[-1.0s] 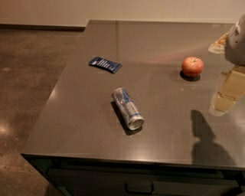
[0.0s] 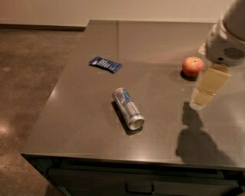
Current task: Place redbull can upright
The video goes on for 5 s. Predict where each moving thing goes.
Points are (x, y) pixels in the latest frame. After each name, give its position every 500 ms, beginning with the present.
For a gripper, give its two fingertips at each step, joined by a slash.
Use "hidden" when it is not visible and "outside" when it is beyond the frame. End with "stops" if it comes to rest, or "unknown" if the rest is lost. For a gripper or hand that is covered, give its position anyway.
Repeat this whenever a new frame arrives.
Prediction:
silver and blue Red Bull can: (128, 109) (128, 109) (128, 109) (128, 109) (128, 109) (128, 109) (128, 109) (129, 108) (134, 105) (135, 97) (138, 88)
robot gripper: (195, 108)/(200, 51) (169, 104)/(185, 56) (149, 100)/(178, 64) (132, 100)/(174, 73) (119, 102)/(166, 78) (110, 105)/(158, 82) (106, 109)/(154, 87) (112, 109)/(145, 92) (121, 105)/(138, 95) (122, 96)/(138, 86) (124, 87)/(139, 77)

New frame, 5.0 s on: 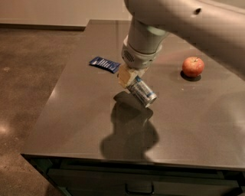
silver and blue Red Bull can: (138, 88) (138, 84) (135, 82) (132, 79) (131, 78) (131, 77) (132, 78) (133, 79) (135, 80) stops
robot gripper: (124, 87)/(139, 77) (124, 82)/(136, 71) (121, 80)/(134, 67) (120, 77)/(133, 63) (120, 75)/(134, 62) (122, 76)/(135, 62) (124, 77)/(137, 63) (125, 78)/(139, 64) (127, 78)/(141, 66) (127, 81)/(146, 65) (120, 88)/(152, 61)

